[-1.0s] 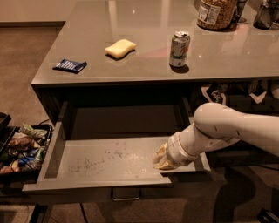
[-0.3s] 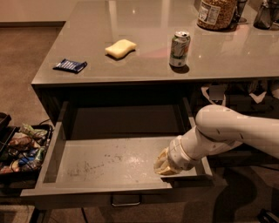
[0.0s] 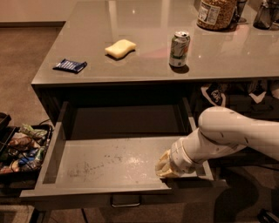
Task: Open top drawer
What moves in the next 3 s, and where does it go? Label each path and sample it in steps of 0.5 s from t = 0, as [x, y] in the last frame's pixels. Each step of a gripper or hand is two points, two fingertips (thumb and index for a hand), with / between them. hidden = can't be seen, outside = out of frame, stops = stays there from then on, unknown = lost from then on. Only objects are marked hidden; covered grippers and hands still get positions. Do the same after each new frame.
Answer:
robot gripper: [156, 169]/[157, 175] [156, 171]/[157, 176] [155, 161]/[157, 166] [155, 145]/[156, 150] [154, 130]/[155, 134] [173, 132]/[173, 136] [191, 134]/[191, 139]
human hand: outside outside outside outside [254, 143]/[248, 145] [259, 166]/[253, 169] [265, 188]/[257, 193]

